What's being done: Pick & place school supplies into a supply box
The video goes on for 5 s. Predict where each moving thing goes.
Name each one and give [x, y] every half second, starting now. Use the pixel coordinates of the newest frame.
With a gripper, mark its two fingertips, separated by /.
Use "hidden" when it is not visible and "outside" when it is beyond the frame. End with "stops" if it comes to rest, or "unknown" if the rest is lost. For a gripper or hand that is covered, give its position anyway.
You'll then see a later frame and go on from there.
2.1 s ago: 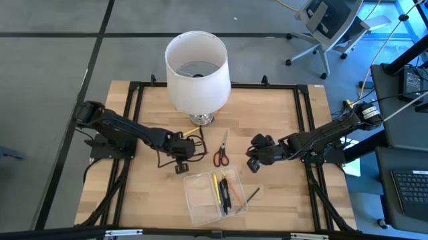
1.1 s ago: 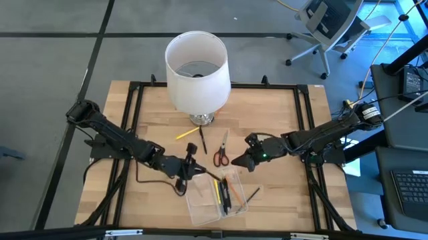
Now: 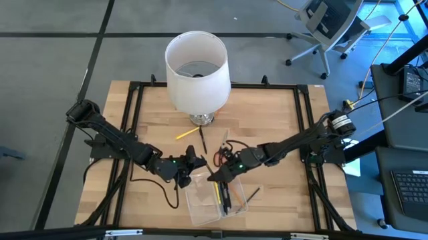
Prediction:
dark pencil: [208, 167] [205, 169] [205, 169] [211, 176] [222, 182] [234, 183] [237, 183] [235, 185] stops
robot's left gripper: [207, 163]/[206, 163] [204, 165]/[204, 165] [204, 165]/[203, 166] [200, 161]/[199, 164] [194, 157]/[196, 162] [201, 157]/[202, 162] [205, 162]/[205, 167] [205, 163]/[205, 167] [198, 159]/[199, 162] [185, 137]/[187, 140] [182, 132]/[185, 134]
robot's right gripper: [207, 180]/[209, 179] [207, 182]/[208, 182] [208, 183]/[208, 182] [210, 183]/[211, 182] [226, 193]/[228, 192] [235, 192]/[237, 191] [237, 192]/[239, 191] [237, 192]/[239, 191] [237, 191]/[241, 189] [238, 179]/[241, 177] [239, 178]/[242, 176]

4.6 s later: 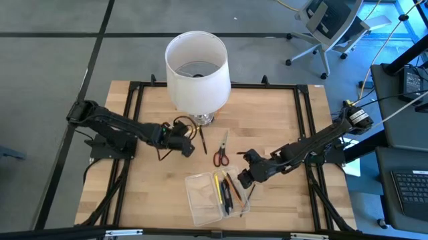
yellow pen: [187, 133] [187, 133] [187, 133] [187, 133] [187, 133] [187, 134] [187, 137] [190, 145] [205, 151] [208, 157] [207, 159]
robot's left gripper: [184, 136]/[187, 139] [182, 131]/[185, 133] [181, 131]/[186, 135] [180, 129]/[185, 134] [177, 134]/[182, 138] [178, 137]/[180, 139] [178, 140]/[180, 142] [180, 152]/[181, 153] [201, 157]/[201, 158] [200, 165]/[200, 165] [199, 166]/[200, 166]
robot's right gripper: [238, 179]/[241, 177] [239, 178]/[242, 176] [240, 178]/[243, 176] [240, 178]/[243, 176] [240, 178]/[243, 176] [240, 178]/[243, 176] [240, 178]/[243, 175] [230, 175]/[232, 170] [220, 170]/[220, 164] [218, 165]/[217, 159] [207, 166]/[206, 160]

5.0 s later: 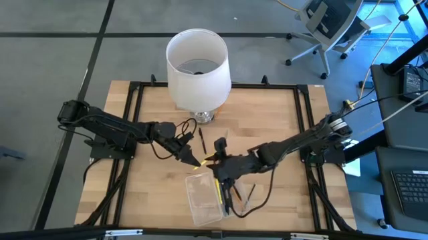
yellow pen: [207, 159] [205, 166] [204, 169] [204, 169] [205, 171] [214, 172] [224, 177] [232, 187] [229, 190] stops
robot's left gripper: [199, 166]/[200, 166] [198, 172]/[198, 172] [198, 174]/[198, 174] [197, 174]/[198, 174] [198, 174]/[198, 174] [199, 166]/[200, 167] [200, 146]/[202, 149] [203, 143]/[205, 145] [203, 146]/[205, 149] [203, 146]/[204, 150] [198, 145]/[198, 150]
robot's right gripper: [207, 166]/[206, 160] [207, 167]/[205, 161] [208, 169]/[206, 163] [208, 169]/[207, 164] [208, 167]/[208, 165] [213, 169]/[212, 167] [230, 183]/[232, 182] [235, 193]/[237, 192] [231, 196]/[233, 194] [234, 194]/[237, 192] [242, 182]/[245, 180]

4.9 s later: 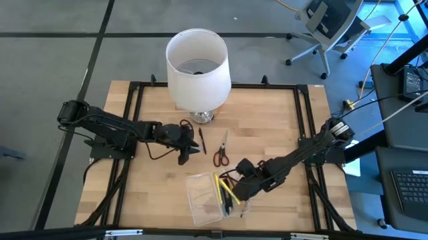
black pen: [203, 141] [203, 141] [203, 141] [203, 141] [202, 142] [200, 146] [202, 150] [208, 152] [206, 155] [205, 159] [203, 161]
robot's left gripper: [199, 147]/[200, 151] [205, 141]/[204, 146] [205, 143]/[202, 147] [206, 144]/[203, 148] [200, 148]/[200, 149] [201, 149]/[201, 149] [204, 150]/[204, 150] [212, 151]/[211, 152] [208, 158]/[207, 160] stops
robot's right gripper: [242, 183]/[245, 181] [242, 182]/[245, 179] [243, 184]/[246, 181] [244, 183]/[247, 180] [244, 183]/[247, 180] [242, 179]/[245, 176] [240, 177]/[242, 175] [220, 174]/[222, 171] [202, 172]/[204, 166] [196, 175]/[200, 161] [195, 170]/[198, 161]

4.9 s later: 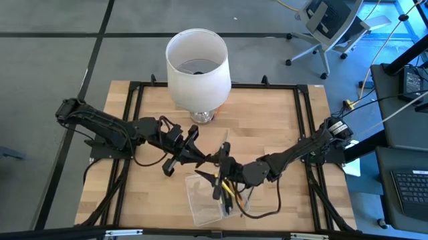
black pen: [203, 161] [203, 162] [203, 165] [203, 165] [209, 169] [224, 180] hidden hidden hidden hidden hidden
robot's left gripper: [206, 159]/[205, 161] [206, 159]/[205, 161] [207, 158]/[203, 163] [202, 157]/[198, 163] [200, 159]/[197, 165] [198, 161]/[196, 166] stops
robot's right gripper: [195, 171]/[198, 160] [196, 167]/[196, 165] [196, 169]/[197, 167] [197, 169]/[197, 167] [204, 172]/[205, 170] [232, 194]/[233, 193] [234, 199]/[236, 198] stops

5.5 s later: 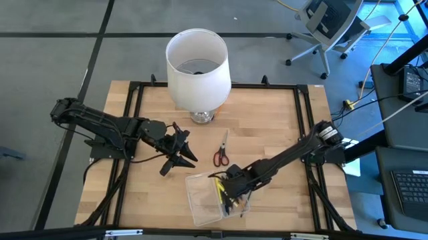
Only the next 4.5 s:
robot's left gripper: [197, 162]/[195, 167] [193, 164]/[192, 168] [187, 156]/[188, 160] stops
robot's right gripper: [233, 194]/[236, 191] [225, 176]/[228, 173] [216, 160]/[224, 155] [216, 162]/[222, 159] [217, 164]/[223, 161] [223, 164]/[228, 160] [229, 162]/[233, 156] [230, 162]/[232, 157] [230, 161]/[232, 158] [231, 155]/[232, 152]

